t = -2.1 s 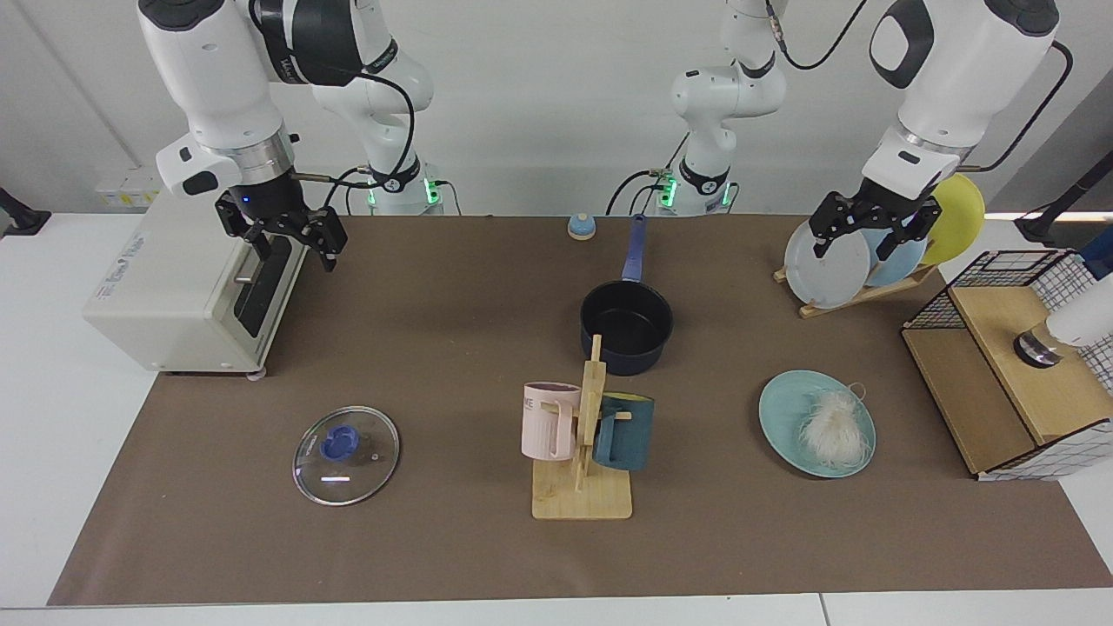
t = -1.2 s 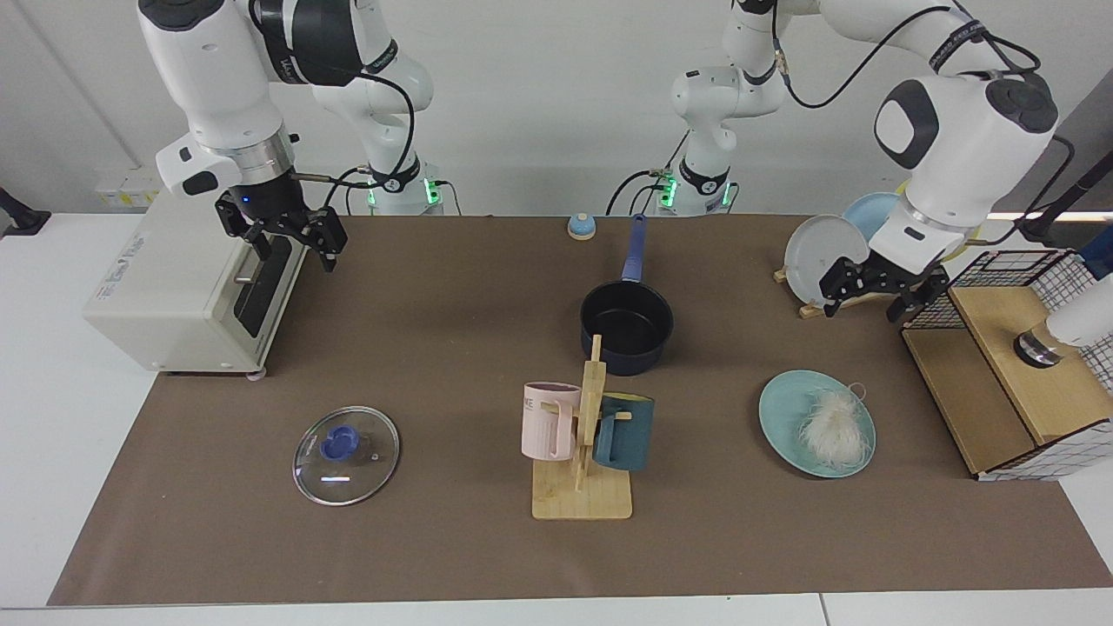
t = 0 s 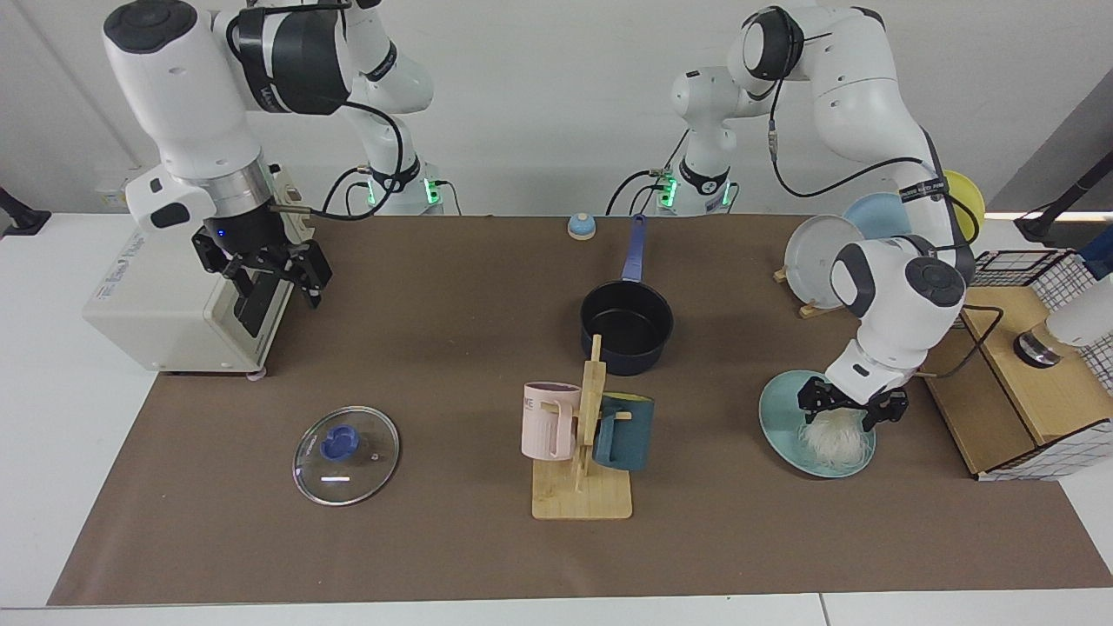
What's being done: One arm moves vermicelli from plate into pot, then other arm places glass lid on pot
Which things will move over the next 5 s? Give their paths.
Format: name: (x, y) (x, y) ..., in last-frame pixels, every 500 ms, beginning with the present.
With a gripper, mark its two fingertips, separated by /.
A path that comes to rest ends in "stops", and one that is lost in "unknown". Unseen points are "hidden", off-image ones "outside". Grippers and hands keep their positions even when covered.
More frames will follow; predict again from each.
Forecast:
white vermicelli bundle: (833, 429) (833, 435) (835, 434) (844, 422) (859, 378) (834, 326) (748, 301) (640, 297) (625, 315) (622, 323) (623, 327)
glass lid with blue knob: (346, 456) (346, 456) (346, 456) (346, 456) (346, 456) (346, 456) (346, 456) (346, 456) (346, 456) (343, 454) (332, 429)
robot's left gripper: (807, 421)/(860, 428) (800, 426)/(847, 433) (814, 430)/(836, 433) (826, 417)/(849, 421) (835, 368)/(859, 372) (843, 302)/(869, 306) (729, 291)/(753, 292) (621, 288)/(643, 289) (610, 312)/(629, 313) (607, 322)/(625, 323) (611, 331)/(629, 331)
robot's right gripper: (254, 322)/(317, 332) (276, 426)/(334, 435) (298, 436)/(353, 444) (306, 436)/(359, 443) (313, 440)/(365, 446) (316, 443)/(364, 449) (318, 444)/(363, 449) (323, 445)/(359, 449) (324, 445)/(359, 448) (318, 441)/(354, 445) (305, 403)/(344, 407)

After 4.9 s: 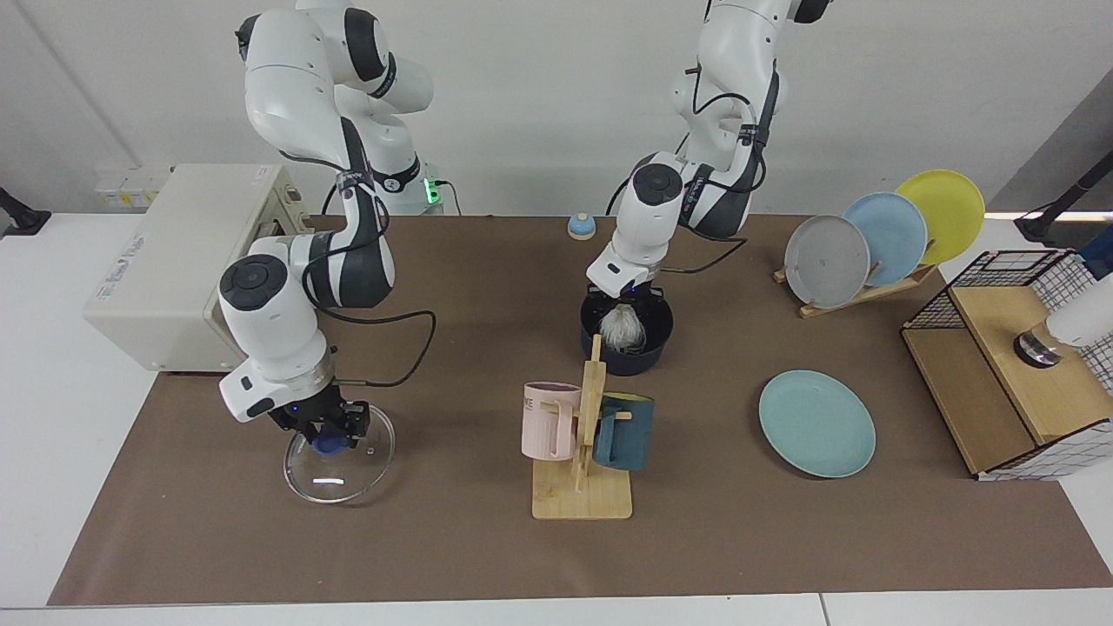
glass lid with blue knob: (339, 452) (315, 373) (312, 344) (417, 326) (562, 296) (596, 297) (621, 311) (625, 315) stops
robot's left gripper: (609, 328)/(627, 328) (604, 329)/(637, 328) (622, 288)/(672, 282) (758, 310)/(812, 313) (822, 286)/(880, 292) (815, 253)/(877, 257) stops
robot's right gripper: (308, 422)/(346, 426) (291, 358)/(332, 363) (288, 324)/(330, 329) (431, 296)/(471, 301) (549, 277)/(586, 282) (595, 288)/(629, 293) (609, 300)/(642, 304) stops

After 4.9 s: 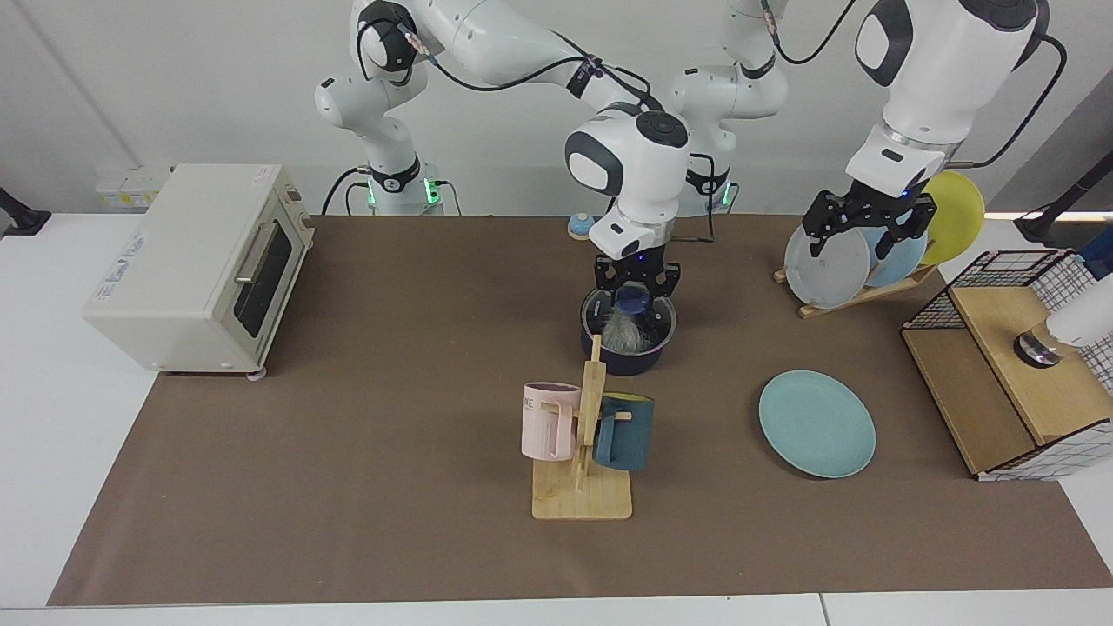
robot's right gripper: (614, 304)/(646, 308) (614, 304)/(647, 308) (603, 303)/(651, 309) (586, 294)/(637, 302) (544, 283)/(598, 294) (489, 283)/(546, 295) (435, 286)/(494, 299) (310, 290)/(372, 301) (276, 272)/(338, 282) (270, 259)/(330, 268) (269, 260)/(331, 268)

